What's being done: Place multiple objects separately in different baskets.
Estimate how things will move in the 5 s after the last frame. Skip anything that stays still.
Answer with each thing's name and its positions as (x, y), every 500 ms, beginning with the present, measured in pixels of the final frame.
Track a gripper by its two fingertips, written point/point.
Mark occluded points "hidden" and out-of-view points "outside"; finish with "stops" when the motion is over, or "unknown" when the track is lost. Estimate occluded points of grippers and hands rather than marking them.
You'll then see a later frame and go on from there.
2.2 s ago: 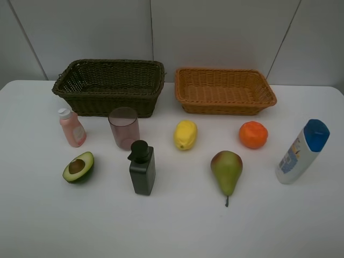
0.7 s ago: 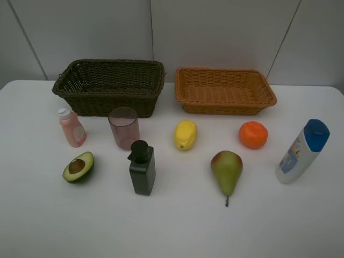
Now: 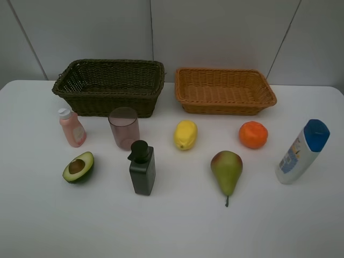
black robot gripper: outside outside (321, 131)/(339, 126) (292, 136)/(326, 130) (282, 143)/(318, 138) (279, 147)/(316, 141) (277, 150)/(314, 144) (288, 152)/(310, 144) (291, 153)/(310, 145) (296, 155)/(315, 147) (299, 147)/(318, 139)

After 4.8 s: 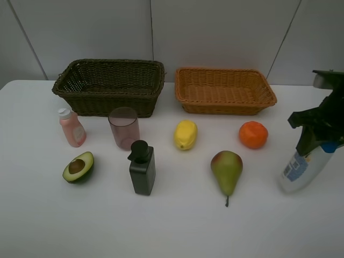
white shampoo bottle with blue cap: (310, 159) (303, 134) (276, 89) (223, 66) (188, 46) (168, 50) (148, 54) (145, 62) (147, 70) (149, 78) (145, 88)
black robot gripper: (300, 156)/(320, 147) (296, 129)/(315, 120) (269, 84)/(288, 76) (216, 60)/(236, 53) (183, 38)/(201, 32) (163, 45)/(180, 39) (143, 51)/(158, 47) (139, 57)/(155, 53) (140, 63)/(157, 59) (141, 69)/(159, 65) (138, 71)/(163, 62)

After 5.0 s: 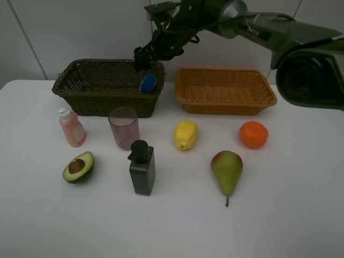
black robot gripper: (138, 71)/(163, 61) (140, 50)/(169, 40) (162, 44)/(193, 31) (188, 63)/(222, 49) (215, 96)/(250, 79) (235, 118)/(270, 102) (242, 121)/(276, 109) (239, 128)/(270, 119) (240, 136)/(271, 129) (238, 142)/(269, 136) (240, 143)/(269, 136)

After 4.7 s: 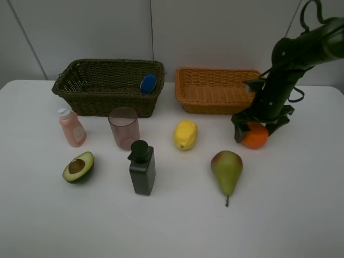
orange: (254, 135) (255, 136) (259, 127) (262, 118) (266, 109) (258, 81) (246, 74) (234, 80) (238, 82) (241, 83) (243, 86)
black robot gripper: (238, 143)/(269, 136) (241, 143)/(269, 135) (244, 134)/(273, 126) (247, 126)/(277, 117) (250, 117)/(281, 108) (241, 88)/(272, 81) (230, 79)/(259, 73) (220, 85)/(247, 79) (225, 86)/(251, 81) (229, 88)/(254, 83) (232, 90)/(256, 84)

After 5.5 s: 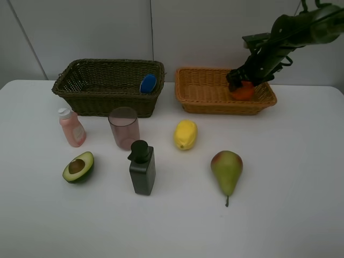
black robot gripper: (231, 91)/(255, 86) (232, 88)/(258, 82) (233, 84)/(261, 78) (233, 83)/(262, 77) (226, 86)/(257, 83) (221, 88)/(258, 84) (217, 104)/(257, 100) (211, 136)/(253, 134) (209, 155)/(250, 155) (208, 164)/(249, 164) (209, 168)/(250, 168)

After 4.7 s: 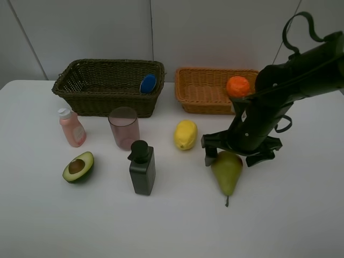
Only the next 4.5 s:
green pear: (227, 172) (227, 172) (230, 172) (230, 172) (231, 167) (233, 142) (234, 96) (235, 59) (228, 61) (223, 61)
black robot gripper: (207, 166)/(248, 166) (209, 169)/(250, 169) (213, 169)/(246, 169) (213, 169)/(246, 169) (214, 164)/(248, 164) (216, 140)/(251, 139) (216, 96)/(251, 92) (218, 59)/(252, 52) (213, 61)/(243, 56) (210, 62)/(238, 58)

